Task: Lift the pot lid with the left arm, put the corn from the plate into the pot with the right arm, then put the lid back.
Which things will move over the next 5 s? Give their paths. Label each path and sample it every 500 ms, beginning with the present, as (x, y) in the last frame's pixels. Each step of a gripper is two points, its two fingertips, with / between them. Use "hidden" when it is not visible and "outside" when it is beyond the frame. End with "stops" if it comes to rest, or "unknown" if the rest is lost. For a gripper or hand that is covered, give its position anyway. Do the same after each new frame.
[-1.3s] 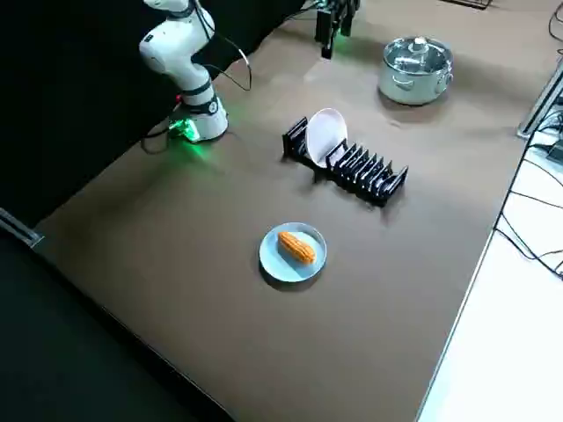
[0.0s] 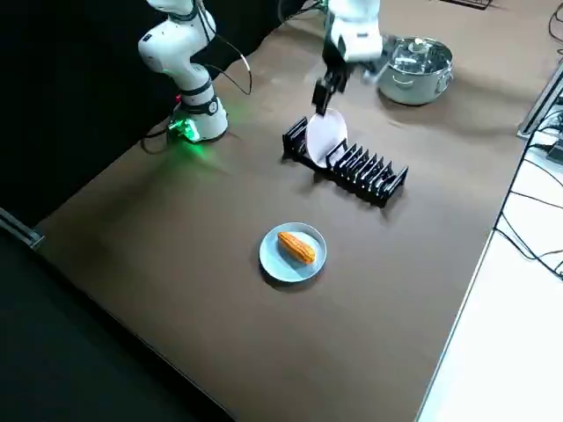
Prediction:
orange corn cob: (296, 247) (296, 247) (296, 247) (299, 241) (311, 211) (322, 182) (342, 137) (363, 88) (385, 39) (397, 39) (408, 46)
glass pot lid: (418, 55) (418, 55) (418, 55) (418, 55) (419, 55) (420, 54) (426, 44) (433, 31) (440, 18) stops
left gripper: (320, 114)/(340, 91) (308, 166)/(326, 146) (296, 218)/(313, 200) (290, 253)/(304, 237) (303, 220)/(315, 207) (317, 188)/(327, 176) (337, 143)/(346, 132) (360, 94)/(367, 84) (382, 46)/(388, 36) (395, 46)/(399, 36) (405, 53)/(410, 43)
right gripper: outside outside outside (416, 51)/(419, 41) (419, 48)/(422, 40) (422, 46)/(425, 38) (429, 37)/(431, 29) (436, 25)/(439, 17) (443, 14)/(446, 6) stops

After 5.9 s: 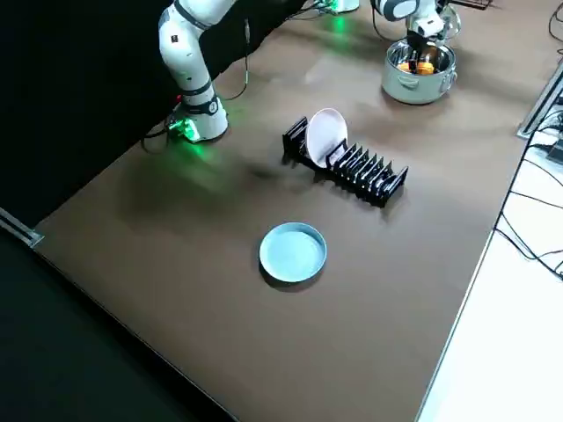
glass pot lid: (439, 19) (442, 13) (446, 7) (446, 12) (438, 35) (425, 46) (422, 50) stops
left gripper: (413, 73)/(417, 62) (412, 61)/(419, 48) (411, 50)/(421, 33) (408, 42)/(421, 22) (397, 44)/(411, 22) (363, 52)/(376, 28) (344, 53)/(360, 29) (329, 51)/(348, 29) (322, 50)/(342, 28) (316, 48)/(337, 26) (311, 47)/(333, 24)
right gripper: (442, 15)/(444, 7) outside outside outside (437, 27)/(440, 19) (426, 38)/(427, 30) (422, 43)/(424, 35) (421, 45)/(423, 37) stops

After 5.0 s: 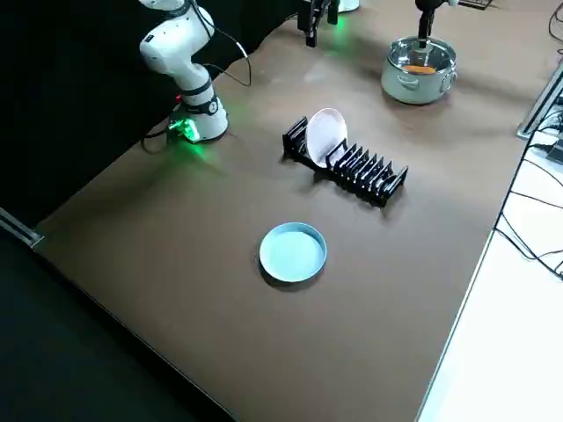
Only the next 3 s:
left gripper: (311, 47)/(333, 24) (309, 51)/(333, 28) (307, 45)/(329, 23) (305, 39)/(326, 18) (305, 36)/(326, 15) stops
right gripper: (422, 47)/(426, 36) (448, 26)/(451, 7) outside outside outside outside outside

